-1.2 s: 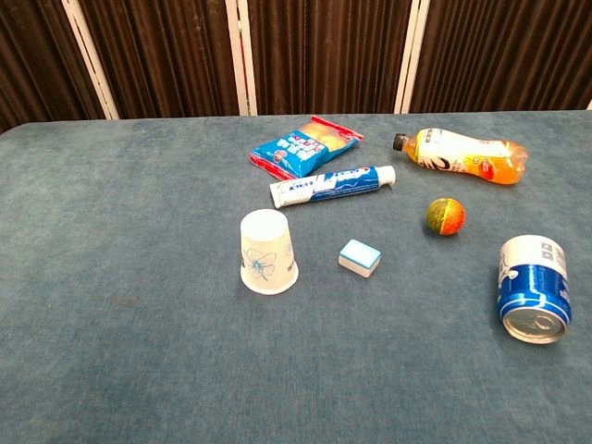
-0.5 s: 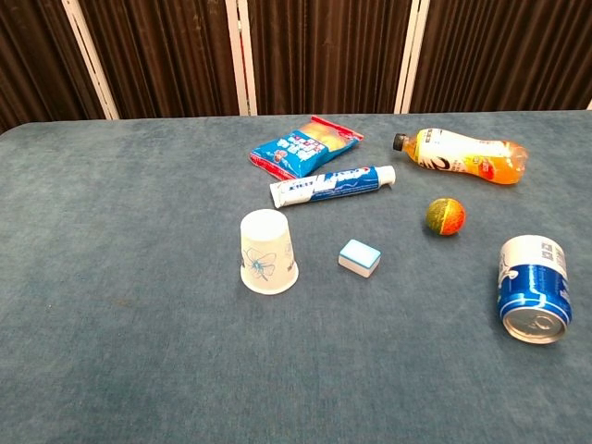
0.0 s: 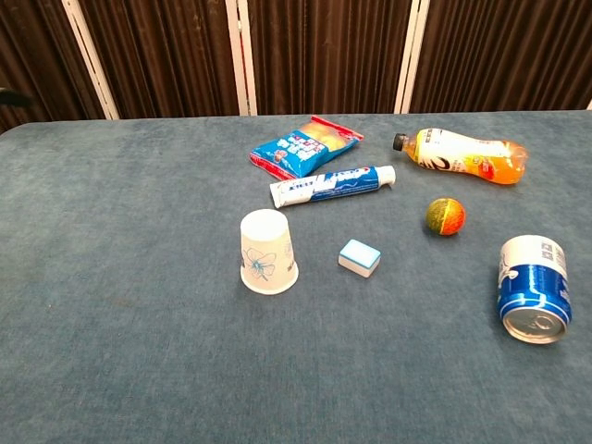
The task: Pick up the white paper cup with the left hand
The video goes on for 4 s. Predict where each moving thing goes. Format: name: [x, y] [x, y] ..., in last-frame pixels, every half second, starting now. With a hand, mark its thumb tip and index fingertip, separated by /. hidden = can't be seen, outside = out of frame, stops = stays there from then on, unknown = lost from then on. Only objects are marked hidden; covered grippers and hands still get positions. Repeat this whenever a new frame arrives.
white paper cup: [268, 253] [268, 253] [268, 253] [266, 251] [269, 239] [301, 213] [336, 226] [363, 241] [366, 246]
robot hand: [0, 213]/[32, 102] [138, 218]/[192, 118] [229, 243]/[278, 159] [257, 253]/[290, 189] [274, 239]/[285, 197] [305, 213]/[315, 171] [342, 227]/[351, 185] [366, 247]/[379, 203] [348, 245]/[377, 175]

